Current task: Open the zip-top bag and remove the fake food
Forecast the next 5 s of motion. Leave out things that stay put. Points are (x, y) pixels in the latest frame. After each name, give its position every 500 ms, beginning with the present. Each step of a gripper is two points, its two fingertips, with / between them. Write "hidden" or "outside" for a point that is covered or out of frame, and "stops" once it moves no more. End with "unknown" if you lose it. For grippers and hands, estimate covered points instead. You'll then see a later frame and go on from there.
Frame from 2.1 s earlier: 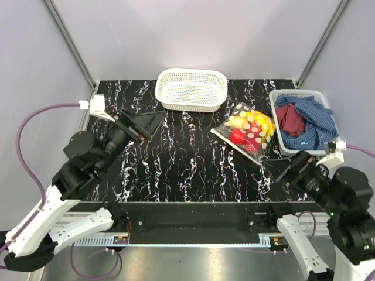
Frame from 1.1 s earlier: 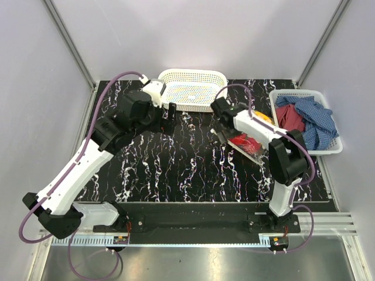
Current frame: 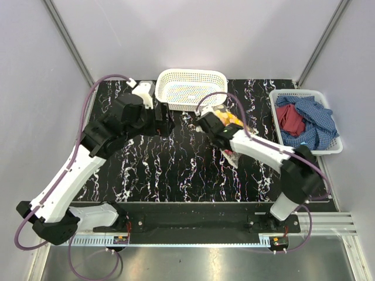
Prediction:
clear polka-dot zip-top bag: (229, 133) (208, 153) (201, 170) (200, 174) (200, 174) (200, 172) (198, 167) (191, 158) (188, 153) (188, 151) (195, 161)
bright red fake apple: (220, 138) (199, 149) (195, 173) (190, 186) (191, 186) (198, 183) (204, 169) (201, 153) (199, 148) (200, 148) (204, 157)
red fake pomegranate: (231, 149) (214, 162) (212, 180) (209, 188) (210, 189) (215, 188) (217, 180) (213, 165) (212, 158) (215, 155) (222, 162)
yellow fake bananas: (234, 121) hidden (206, 155) (203, 156) (204, 156) (206, 158) (193, 161) (174, 163) (174, 159) (177, 160) (185, 174)
yellow-orange round fake fruit: (221, 119) (195, 136) (185, 160) (183, 167) (185, 167) (189, 167) (189, 161) (181, 157) (181, 153) (183, 153) (187, 162)
small orange-red fake apple: hidden (207, 157) (205, 167) (202, 173) (202, 173) (204, 173) hidden (191, 166) (191, 161) (196, 160) (202, 171)
robot's left gripper: (152, 122)/(174, 124) (175, 140)/(191, 137) (181, 139)/(195, 141) (159, 183)/(175, 177) (171, 188)/(182, 181) (184, 178)/(185, 178) (192, 157)/(192, 157) (191, 140)/(191, 140) (189, 136)/(189, 136) (190, 137)/(190, 137) (170, 151)/(176, 139)
robot's right gripper: (220, 137)/(223, 135) (205, 150)/(209, 149) (202, 157)/(206, 156) (203, 168)/(214, 168) (210, 176)/(221, 176) (213, 186)/(226, 195) (207, 172)/(223, 173) (201, 160)/(213, 147) (191, 157)/(198, 144) (198, 139)/(198, 139) (199, 149)/(199, 149)

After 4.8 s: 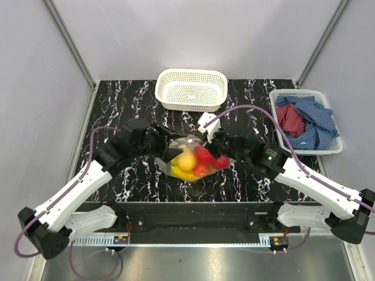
clear polka-dot zip-top bag: (193, 159) (199, 164) (201, 168) (198, 166) (194, 165) (196, 165) (192, 162) (190, 158) (186, 153) stops
bright red fake apple: (203, 155) (205, 160) (205, 163) (203, 162) (202, 161) (204, 160) (200, 159) (197, 156) (189, 151) (186, 151) (189, 149)
red fake pomegranate: (220, 160) (224, 165) (224, 169) (220, 169) (217, 170) (219, 169) (215, 168) (212, 166) (206, 164) (201, 164) (207, 158)
yellow fake bananas: (183, 173) (188, 176) (188, 179) (182, 174) (178, 173) (180, 174) (176, 172) (173, 169) (175, 165) (177, 165) (180, 168)
yellow-orange round fake fruit: (186, 160) (189, 164) (189, 167) (186, 163) (183, 162) (185, 163) (181, 161) (178, 158) (176, 151) stops
small orange-red fake apple: (201, 170) (204, 173) (204, 177) (201, 174) (196, 174) (199, 174) (195, 172) (192, 170) (189, 167) (188, 167) (192, 165)
robot's left gripper: (182, 150)/(185, 135) (176, 145)/(185, 148) (180, 137)/(187, 151) (190, 145)/(190, 145) (193, 146)/(193, 146) (194, 144)/(194, 144) (194, 145)/(194, 145) (183, 137)/(183, 137) (169, 123)/(169, 123) (167, 125)/(167, 125) (168, 129)/(168, 129)
robot's right gripper: (200, 142)/(200, 142) (199, 150)/(199, 150) (197, 149)/(197, 149) (197, 152)/(199, 148) (191, 144)/(197, 136) (191, 144)/(195, 137) (190, 140)/(191, 139) (197, 145)/(198, 145) (210, 159)/(211, 159) (215, 172)/(216, 172) (199, 157)/(210, 153)

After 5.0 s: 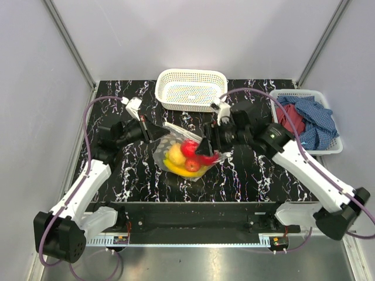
clear polka-dot zip-top bag: (187, 154) (189, 155) (190, 156) (190, 155) (188, 151) (188, 151) (186, 151) (176, 148) stops
bright red fake apple: (189, 149) (191, 150) (191, 151) (191, 152) (188, 149) (189, 148) (189, 148) (179, 145) stops
red fake pomegranate: (207, 157) (210, 157) (210, 159) (209, 161) (201, 161) (201, 163) (198, 164) (189, 162) (186, 161) (186, 162) (188, 159)
yellow fake bananas: (180, 168) (182, 169) (181, 169) (180, 168) (180, 165) (180, 164) (179, 164) (166, 162) stops
yellow-orange round fake fruit: (177, 154) (178, 155) (178, 156) (177, 154) (175, 151) (176, 151) (175, 150) (164, 148) (162, 147) stops
small orange-red fake apple: (192, 164) (193, 166) (193, 167) (191, 166) (187, 164) (187, 164) (186, 164) (174, 161) (171, 160) stops
robot's left gripper: (169, 130)/(169, 130) (169, 135)/(169, 135) (170, 136)/(170, 136) (165, 132)/(173, 132) (173, 143)/(187, 137) (180, 137)/(187, 134) (177, 138)/(177, 138) (170, 134)/(170, 134) (167, 137)/(167, 137) (168, 136)/(168, 136) (170, 135)/(170, 135)
robot's right gripper: (195, 152)/(207, 148) (198, 138)/(209, 133) (198, 148)/(206, 143) (200, 146)/(200, 146) (195, 142)/(195, 142) (197, 144)/(197, 144) (200, 142)/(200, 142) (188, 141)/(188, 141) (191, 142)/(196, 142) (180, 138)/(185, 137) (175, 144)/(183, 144)

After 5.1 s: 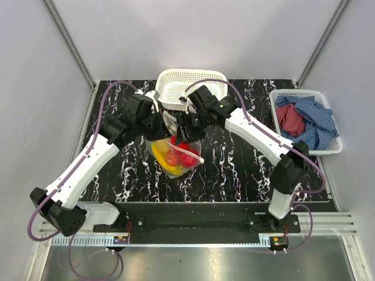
bright red fake apple: (180, 143) (183, 138) (180, 135) (179, 134) (177, 125) (193, 89) (206, 88) (206, 92) (206, 88) hidden (205, 88)
red fake pomegranate: (189, 158) (190, 153) (190, 150) (188, 150) (185, 150) (184, 150) (184, 151) (185, 151) (186, 153) stops
robot's left gripper: (170, 135)/(170, 135) (172, 134)/(172, 134) (174, 135)/(174, 135) (172, 136)/(172, 136) (167, 136)/(167, 136) (166, 139)/(166, 139) (167, 140)/(167, 140) stops
robot's right gripper: (175, 144)/(185, 143) (174, 143)/(190, 141) (170, 139)/(187, 136) (173, 140)/(183, 138) (172, 130)/(184, 126) (191, 85)/(204, 84) (202, 86)/(214, 85) (201, 92)/(214, 90) (195, 93)/(213, 92) (175, 130)/(189, 126) (177, 150)/(189, 146)

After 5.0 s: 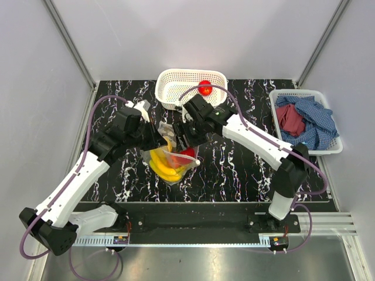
clear polka-dot zip-top bag: (171, 154) (167, 158) (165, 161) (164, 161) (165, 162) (166, 164) (165, 164) (168, 162) (174, 158) stops
bright red fake apple: (205, 88) (212, 86) (214, 85) (214, 85) (214, 85) (214, 85) (214, 85) (214, 85) (214, 85) hidden hidden
red fake pomegranate: (186, 155) (185, 158) (183, 158) (180, 159) (182, 160) (183, 161) (182, 160) (175, 146) (174, 134) (173, 117) (184, 91)
yellow fake bananas: (165, 167) (161, 172) (159, 174) (158, 175) (159, 175) (159, 175) (157, 176) (158, 176) (170, 173) stops
yellow-orange round fake fruit: (163, 147) (160, 152) (157, 154) (156, 155) (158, 154) (159, 153) (158, 153) (160, 156) (168, 151) (165, 150) (165, 150)
small orange-red fake apple: (175, 160) (171, 164) (168, 166) (165, 165) (167, 166) (166, 165) (164, 166) (169, 168) (179, 162) stops
robot's left gripper: (166, 142)/(166, 142) (167, 142)/(167, 142) (169, 143)/(169, 143) (169, 144)/(169, 144) (170, 145)/(170, 145) (175, 144)/(175, 144) (175, 145)/(175, 145) (170, 146)/(170, 146) (166, 148)/(166, 148) stops
robot's right gripper: (177, 151)/(190, 147) (177, 158)/(192, 152) (177, 158)/(193, 151) (182, 155)/(184, 154) (178, 153)/(185, 150) (176, 163)/(190, 159) (178, 164)/(187, 160) (173, 147)/(184, 144) (173, 136)/(184, 133) (173, 119)/(183, 118) (181, 85)/(192, 87)

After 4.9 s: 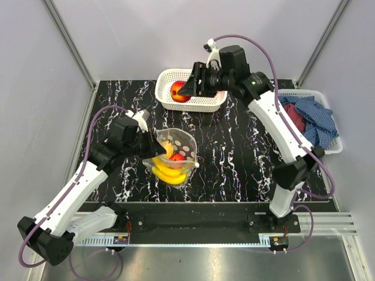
red fake pomegranate: (180, 91) (196, 92) (206, 94) stops
yellow-orange round fake fruit: (165, 150) (166, 150) (169, 149) (172, 149) (173, 148) (172, 150) (167, 154) (165, 158) stops
robot's left gripper: (165, 151)/(165, 151) (166, 151)/(166, 151) (171, 151)/(171, 151) (173, 150)/(173, 150) (177, 145)/(177, 145) (177, 145)/(177, 145) (177, 144)/(177, 144) (180, 144)/(180, 144) (180, 147)/(180, 147) stops
robot's right gripper: (180, 93)/(190, 94) (191, 76)/(201, 77) (204, 93)/(214, 94) (201, 94)/(217, 97) (184, 111)/(203, 111) (181, 145)/(190, 145) (172, 145)/(183, 149) (168, 148)/(175, 151) (170, 149)/(171, 149) (173, 148)/(173, 148) (171, 146)/(173, 146)

